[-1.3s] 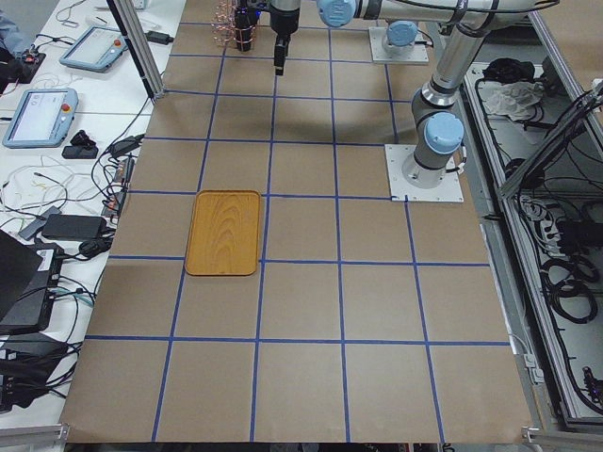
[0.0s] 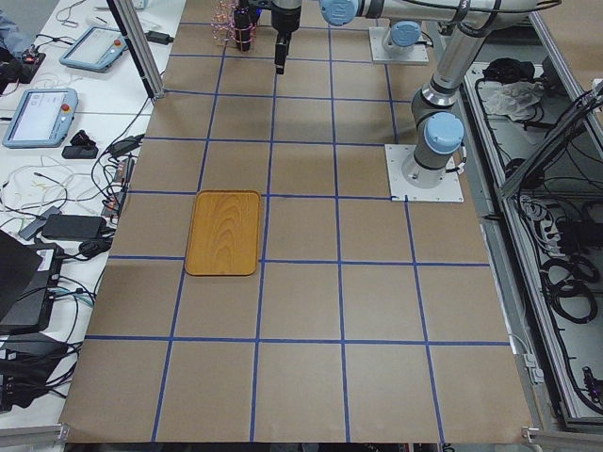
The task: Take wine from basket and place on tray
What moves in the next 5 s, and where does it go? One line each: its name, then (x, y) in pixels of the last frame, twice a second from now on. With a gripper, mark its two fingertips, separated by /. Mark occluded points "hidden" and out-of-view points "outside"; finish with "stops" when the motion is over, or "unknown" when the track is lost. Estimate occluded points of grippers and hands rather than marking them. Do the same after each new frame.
dark wine bottle: hidden hidden hidden (288, 78) (293, 95) stops
robot's left gripper: (280, 74)/(285, 56) (282, 73)/(286, 55) (282, 74)/(287, 56) (285, 76)/(289, 57) (286, 76)/(290, 57) (287, 76)/(291, 58) (288, 76)/(291, 57) (291, 72)/(289, 54) (291, 70)/(287, 53) (291, 79)/(288, 63) (292, 81)/(290, 65)
robot's right gripper: outside outside (279, 18)/(280, 12) (290, 51)/(291, 45) (295, 71)/(295, 65) (295, 75)/(297, 66) (284, 48)/(289, 34) (266, 14)/(271, 0) outside outside outside

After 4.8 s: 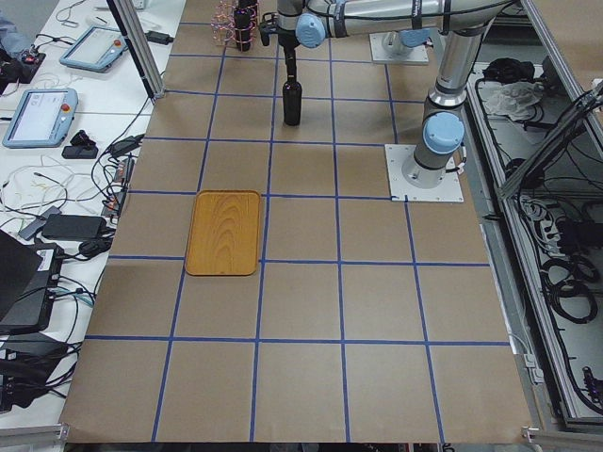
dark wine bottle: (292, 99) (292, 99) (290, 97) (285, 93) (276, 101) (260, 130) (240, 163) (224, 188) (215, 201) (214, 207) (213, 210)
robot's left gripper: (291, 81)/(289, 65) (292, 80)/(290, 66) (293, 76)/(292, 71) (291, 71)/(290, 65) (274, 70)/(275, 63) (258, 111)/(260, 103) (236, 149)/(238, 140) (217, 172)/(219, 164) (210, 185)/(212, 176) (209, 191)/(212, 182) (210, 194)/(213, 184)

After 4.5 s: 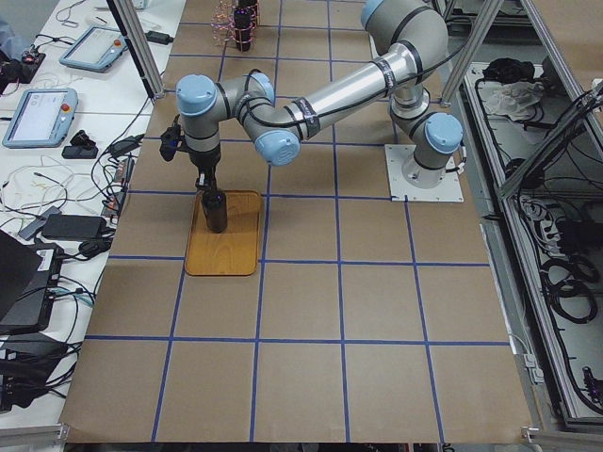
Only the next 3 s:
robot's left gripper: (209, 190)/(212, 181) (210, 194)/(213, 184) (210, 199)/(214, 180) (219, 176)/(223, 156) (248, 115)/(248, 97) (270, 87)/(271, 70) (277, 75)/(280, 58)

